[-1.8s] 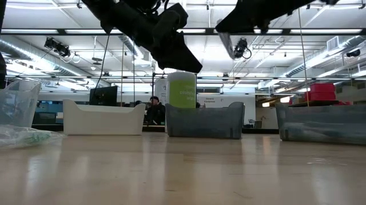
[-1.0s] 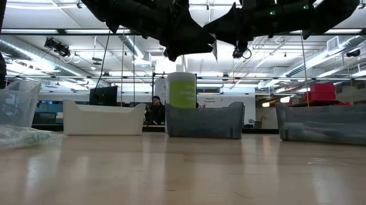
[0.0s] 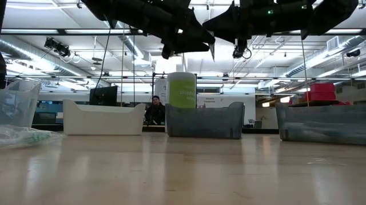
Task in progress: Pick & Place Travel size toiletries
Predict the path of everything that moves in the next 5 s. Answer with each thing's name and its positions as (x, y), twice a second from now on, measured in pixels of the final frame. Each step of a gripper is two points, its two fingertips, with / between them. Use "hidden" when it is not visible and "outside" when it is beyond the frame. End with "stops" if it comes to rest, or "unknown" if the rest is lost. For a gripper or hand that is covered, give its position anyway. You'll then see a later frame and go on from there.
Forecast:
small gray toiletry packet: (209, 39) (209, 38) (210, 39) (195, 54) (141, 79) hidden hidden hidden hidden hidden hidden
robot's left gripper: (208, 49)/(213, 42) (210, 46)/(212, 44) (211, 46)/(211, 45) (202, 63)/(203, 63) (137, 82)/(138, 82) (111, 99)/(112, 100) (106, 103)/(109, 106) (114, 83)/(120, 81) (46, 47)/(49, 33) outside outside
robot's right gripper: (203, 26)/(204, 30) (203, 25)/(204, 28) (204, 30)/(206, 35) (204, 37)/(209, 44) (206, 46)/(212, 51) (206, 45)/(210, 50) (206, 44)/(210, 50) (206, 45)/(210, 50) (206, 44)/(210, 50) (204, 38)/(207, 47) (205, 38)/(207, 48)

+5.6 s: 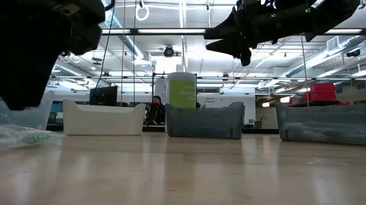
green toothbrush in clear wrapper: (24, 137) (17, 137) (38, 128) (65, 117) (116, 98) (168, 78) (210, 62) (213, 59) (218, 55) (225, 51) (228, 51)
robot's left gripper: (14, 111)/(28, 107) outside outside (50, 119)/(53, 118) (128, 61)/(130, 61) (199, 69)/(200, 68) (215, 61)/(216, 60) (216, 58)/(218, 57) (219, 54)/(221, 54) (221, 52)/(224, 51) (208, 54)/(212, 53)
robot's right gripper: (205, 38)/(207, 47) (204, 37)/(206, 46) (205, 37)/(206, 46) (205, 33)/(206, 43) (237, 45)/(235, 51) (251, 70)/(248, 73) (229, 55)/(230, 59) (217, 42)/(220, 49) (217, 41)/(219, 44) (218, 41)/(218, 42) (220, 46)/(220, 47)

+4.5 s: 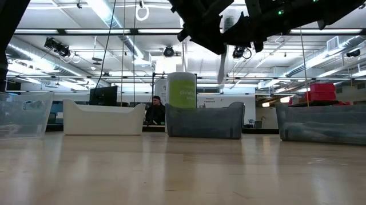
green toothbrush in clear wrapper: (225, 51) (228, 51) (240, 48) (256, 43) (289, 67) (326, 98) (325, 117) (325, 123) stops
robot's left gripper: (221, 52)/(224, 51) (208, 54)/(212, 53) (153, 35)/(154, 35) (153, 58)/(153, 57) (161, 68)/(161, 67) (161, 68)/(161, 67) (160, 68)/(161, 67) (131, 26)/(131, 24) (96, 10)/(95, 8) (93, 27)/(93, 26) (99, 37)/(99, 35)
robot's right gripper: (218, 41)/(218, 42) (220, 46)/(220, 47) (227, 43)/(228, 43) (236, 34)/(236, 35) (307, 74)/(307, 75) (324, 101)/(324, 101) (290, 89)/(292, 91) (259, 15)/(255, 20) (283, 4)/(279, 9) (308, 2)/(303, 6) (303, 18)/(298, 22)

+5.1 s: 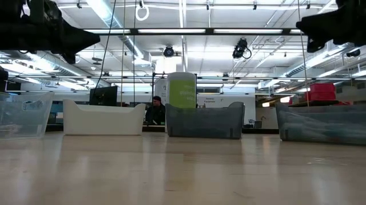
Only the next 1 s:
robot's left gripper: (100, 38)/(99, 37) (100, 45)/(99, 44) (100, 49)/(100, 48)
robot's right gripper: (302, 21)/(297, 25) (297, 41)/(292, 44) (297, 47)/(293, 50)

